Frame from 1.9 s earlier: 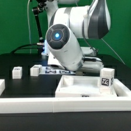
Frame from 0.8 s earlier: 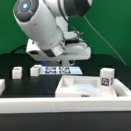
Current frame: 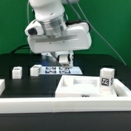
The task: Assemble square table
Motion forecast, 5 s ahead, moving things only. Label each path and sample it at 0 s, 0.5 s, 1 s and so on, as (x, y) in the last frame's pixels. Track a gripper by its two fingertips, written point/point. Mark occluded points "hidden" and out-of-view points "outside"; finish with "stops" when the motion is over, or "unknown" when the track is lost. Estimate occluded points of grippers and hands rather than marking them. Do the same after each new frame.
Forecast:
white table leg: (65, 61) (63, 63) (61, 64) (61, 63) (62, 62) (61, 61) (61, 65) (65, 67) (64, 69) (64, 72) (66, 75)
gripper: (60, 61)/(68, 61) (58, 62)/(66, 61) (56, 59)/(64, 58) (57, 56)/(66, 56) (58, 54)/(67, 54) (54, 52)/(64, 52) (55, 56)/(65, 56) (60, 58)/(71, 58) (57, 59)/(67, 59) (59, 63)/(70, 64) (61, 67)/(71, 67)

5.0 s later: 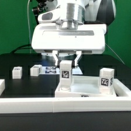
white table leg: (66, 75) (65, 77) (66, 77) (68, 77) (68, 77) (68, 77) (68, 77) (68, 77) (66, 77) (66, 77) (69, 77)
white table leg: (106, 81) (106, 81) (106, 81) (107, 80) (107, 80) (107, 80) (107, 80) (107, 80) (107, 80) (107, 80) (109, 79)
gripper: (61, 67)/(71, 67) (60, 69)/(71, 70) (61, 69)/(72, 70) (55, 70)/(78, 71) (52, 68)/(76, 69) (55, 68)/(78, 68) (56, 70)/(80, 69) (54, 70)/(78, 69) (59, 70)/(70, 69) (59, 70)/(70, 69) (61, 70)/(70, 70)

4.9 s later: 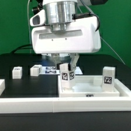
white table leg: (68, 77) (73, 78) (75, 79) (75, 79) (75, 79) (75, 79) (75, 79) (75, 79) (74, 79) (77, 79) (81, 79)
white square tabletop: (86, 87) (85, 86) (84, 86) (84, 86) (84, 86) (84, 86) (84, 86) (84, 86) (84, 86) (81, 86) (79, 86)
white table leg: (109, 80) (111, 78) (110, 77) (110, 77) (110, 77) (110, 77) (110, 77) (110, 77) (110, 77) (107, 75) (104, 73)
gripper: (61, 70)/(70, 70) (67, 70)/(71, 71) (71, 70)/(72, 72) (70, 70)/(73, 72) (66, 71)/(82, 72) (63, 71)/(84, 72) (63, 71)/(87, 71) (69, 71)/(81, 71) (69, 71)/(80, 71) (73, 70)/(79, 72) (80, 70)/(82, 72)

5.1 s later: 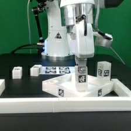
white table leg: (81, 79) (82, 79) (82, 79) (82, 79) (82, 79) (81, 79) (80, 79) (80, 79) (84, 79) (87, 79) (89, 79)
gripper: (80, 70)/(82, 72) (76, 70)/(85, 73) (72, 71)/(91, 73) (72, 72)/(95, 73) (71, 72)/(95, 72) (71, 73)/(89, 72) (75, 72)/(85, 72) (76, 72)/(85, 72) (83, 71)/(87, 73) (88, 71)/(89, 73) (88, 71)/(89, 73)

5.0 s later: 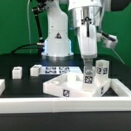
white table leg: (89, 79) (89, 79) (89, 79) (89, 79) (89, 79) (88, 80) (90, 79) (97, 79) (101, 80) (102, 80) (102, 80)
white square tabletop: (78, 85) (78, 85) (78, 85) (78, 85) (78, 85) (78, 85) (77, 85) (78, 87) (80, 87) stops
white table leg: (102, 71) (102, 71) (102, 71) (102, 71) (102, 71) (102, 71) (101, 70) hidden (95, 70) stops
gripper: (88, 71)/(89, 73) (82, 71)/(96, 74) (81, 72)/(102, 73) (80, 72)/(103, 73) (80, 72)/(98, 73) (84, 72)/(94, 73) (86, 72)/(94, 73) (95, 72)/(98, 73) (99, 71)/(100, 73) (99, 71)/(101, 75) (95, 70)/(109, 75)

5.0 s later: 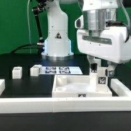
white table leg: (102, 80) (102, 80) (102, 80) (102, 80) (102, 80) (103, 80) (105, 80) (108, 81) (110, 81) stops
white square tabletop: (81, 87) (81, 87) (81, 87) (81, 87) (82, 87) (85, 87) (86, 87) (87, 87) (88, 87) stops
white table leg: (95, 70) (95, 70) (95, 70) (95, 70) (99, 70) (104, 70) (103, 70) stops
gripper: (95, 70)/(109, 75) (93, 71)/(114, 74) (92, 70)/(116, 72) (92, 70)/(116, 70) (99, 70)/(109, 70) (99, 70)/(109, 71) (102, 70)/(109, 71) (109, 70)/(111, 71) (108, 69)/(113, 73) (103, 70)/(118, 74) (99, 71)/(121, 73)

